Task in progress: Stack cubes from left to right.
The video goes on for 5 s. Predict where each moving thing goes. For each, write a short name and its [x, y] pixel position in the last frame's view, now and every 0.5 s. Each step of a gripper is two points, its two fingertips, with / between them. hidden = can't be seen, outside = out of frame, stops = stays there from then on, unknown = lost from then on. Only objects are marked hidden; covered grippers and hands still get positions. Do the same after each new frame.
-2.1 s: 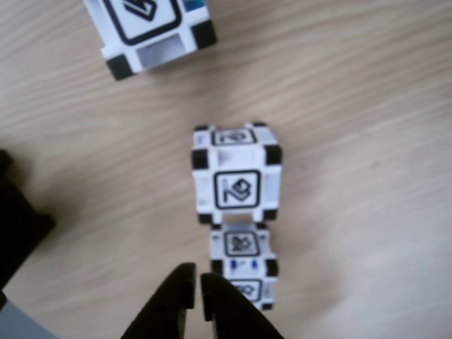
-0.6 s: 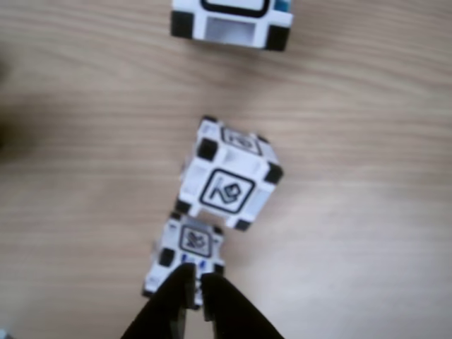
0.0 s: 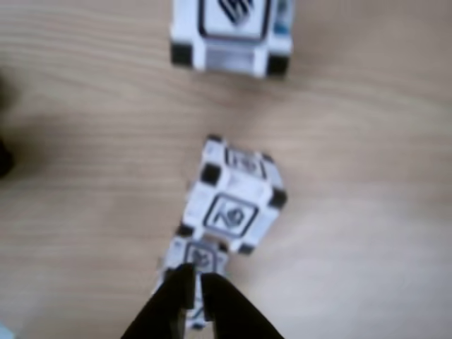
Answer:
white cube with paperclip symbol: [233, 18] [242, 150] [223, 155] [231, 162] [236, 158] [240, 151] [252, 161] [276, 195] [298, 225] [320, 255] [318, 236]
white cube with lamp symbol: [232, 194] [194, 260] [166, 261] [224, 273] [242, 281] [252, 287] [259, 300] [263, 319] hidden hidden [272, 338]
black robot gripper: [189, 264]/[208, 274] [189, 264]/[208, 273] [189, 264]/[214, 272] [189, 264]/[209, 271] [189, 264]/[288, 294] [189, 264]/[388, 322] [189, 264]/[450, 338] stops

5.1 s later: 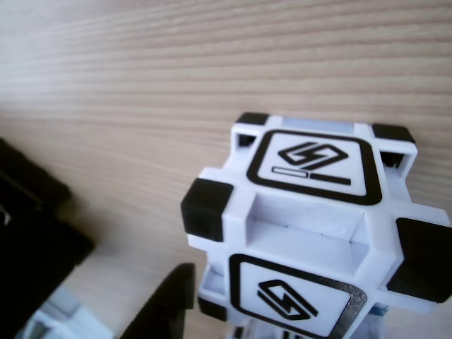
white cube with paperclip symbol: [316, 230] [335, 262] [303, 246] [302, 246] [302, 246] [302, 246] [302, 246] [302, 246] [302, 246] [305, 243] [311, 236]
white cube with lamp symbol: [272, 338] hidden hidden hidden hidden hidden hidden [174, 42] [161, 1] [164, 0] [172, 0]
black robot gripper: [189, 264]/[451, 338] [188, 264]/[449, 338] [186, 265]/[406, 316] [186, 265]/[405, 315] [186, 265]/[404, 315] [186, 265]/[404, 315] [186, 265]/[404, 315] [186, 265]/[404, 315] [186, 265]/[404, 315] [187, 265]/[412, 319] [188, 264]/[432, 329]

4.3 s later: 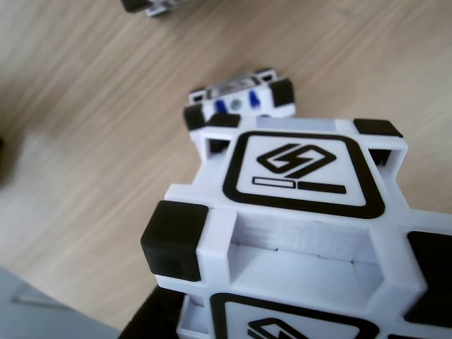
white cube with paperclip symbol: [302, 246] [309, 239] [315, 232] [312, 256] [302, 300] [294, 335] hidden hidden hidden hidden hidden
white cube with lamp symbol: [161, 0] [169, 0] [177, 0] [206, 40] [250, 106] [288, 164] [304, 199] [336, 260] [334, 287] [291, 290] [291, 290]
black robot gripper: [186, 265]/[404, 315] [187, 265]/[424, 325] [188, 264]/[444, 335] [189, 264]/[451, 338] [189, 264]/[451, 338] [189, 264]/[451, 338] [189, 264]/[451, 338] [189, 264]/[451, 338] [188, 264]/[436, 332] [186, 265]/[399, 315] [186, 265]/[399, 315]

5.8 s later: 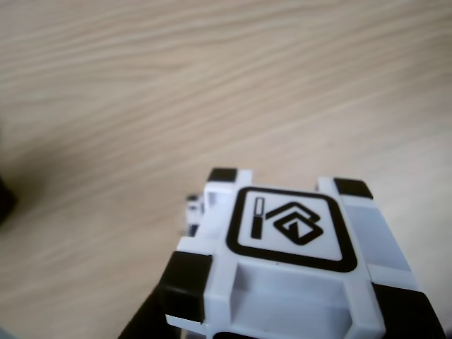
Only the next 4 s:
white cube with paperclip symbol: hidden hidden [249, 185] [267, 174] [279, 166] [276, 169] [257, 217] [235, 286] [227, 312]
white cube with lamp symbol: [292, 290] [292, 290] [293, 290] [293, 290] [293, 290] [299, 273] [273, 301] hidden hidden
black robot gripper: [186, 265]/[399, 315] [186, 265]/[399, 315] [186, 265]/[399, 315] [186, 265]/[399, 315] [186, 265]/[399, 315] [188, 264]/[429, 329] [189, 264]/[444, 338] [189, 264]/[320, 297] [189, 264]/[221, 272]

